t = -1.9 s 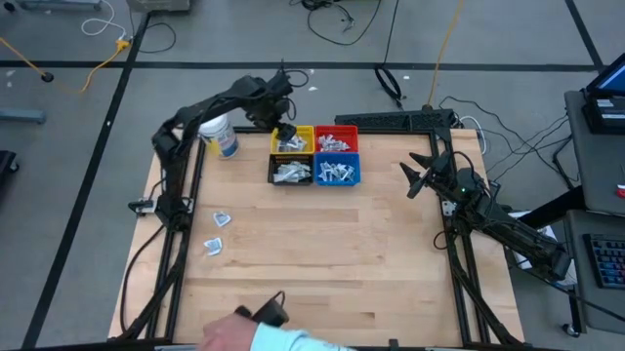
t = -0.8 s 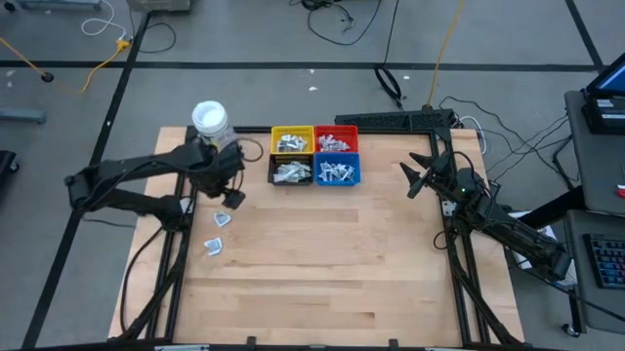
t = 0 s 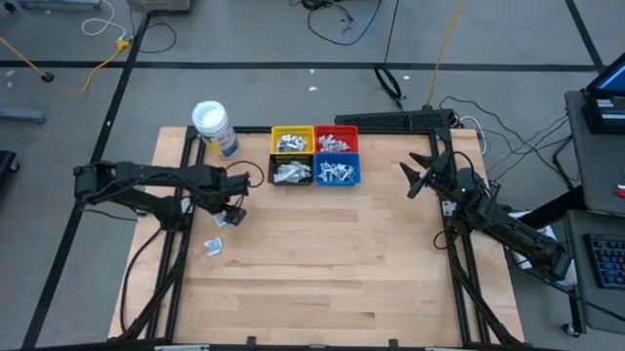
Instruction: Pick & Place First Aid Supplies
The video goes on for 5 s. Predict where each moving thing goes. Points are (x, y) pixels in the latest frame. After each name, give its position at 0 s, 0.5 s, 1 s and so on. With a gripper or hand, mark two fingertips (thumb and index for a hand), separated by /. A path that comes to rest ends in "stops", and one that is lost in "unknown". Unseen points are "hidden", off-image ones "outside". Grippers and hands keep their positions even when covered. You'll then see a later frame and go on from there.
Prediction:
small white wipe packet: (222, 218) (221, 220) (223, 214) (222, 206) (243, 183) (270, 156) (290, 142) stops
human hand: outside outside outside outside outside outside (239, 296)/(233, 319) (241, 296)/(237, 317) (236, 306)/(235, 325) (226, 335)/(228, 349) outside
robot's left gripper: (213, 213)/(228, 221) (217, 218)/(224, 223) (225, 219)/(226, 219) (220, 207)/(221, 207) (239, 184)/(240, 185) (267, 155)/(268, 155) (285, 137)/(285, 137) (288, 135)/(292, 137) (278, 134)/(291, 142) (264, 158)/(277, 166) (233, 197)/(248, 206)

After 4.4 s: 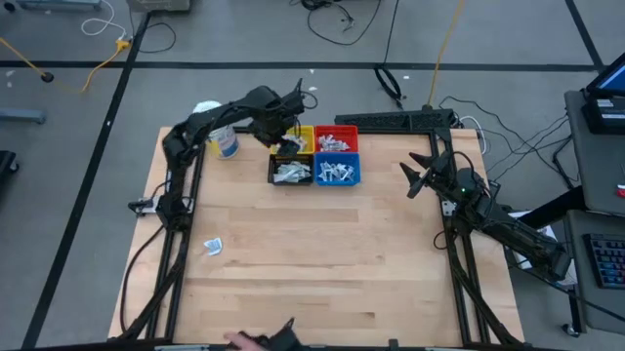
robot's left gripper: (269, 149)/(283, 158) (242, 187)/(256, 196) (219, 218)/(234, 226) (209, 232)/(220, 246) (212, 237)/(218, 253) (210, 241)/(215, 256) (210, 250)/(211, 251) (212, 239)/(212, 239) (216, 225)/(216, 225) (243, 188)/(243, 189) (274, 151)/(274, 151)

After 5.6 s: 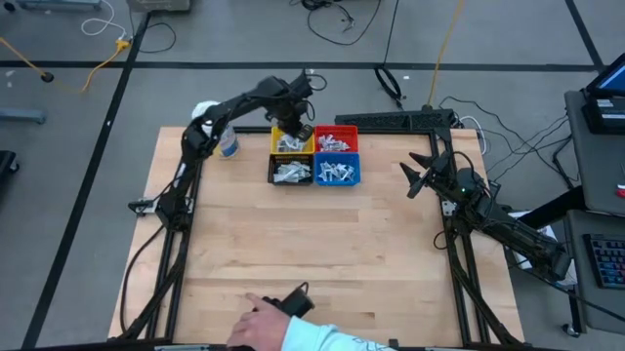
human hand: (246, 295)/(241, 317) (222, 310)/(220, 330) (207, 319)/(208, 338) outside outside outside outside outside outside outside outside
robot's left gripper: (294, 137)/(295, 137) (293, 130)/(302, 136) (284, 112)/(298, 125) (257, 120)/(271, 135) (238, 150)/(249, 164) (235, 154)/(245, 170) stops

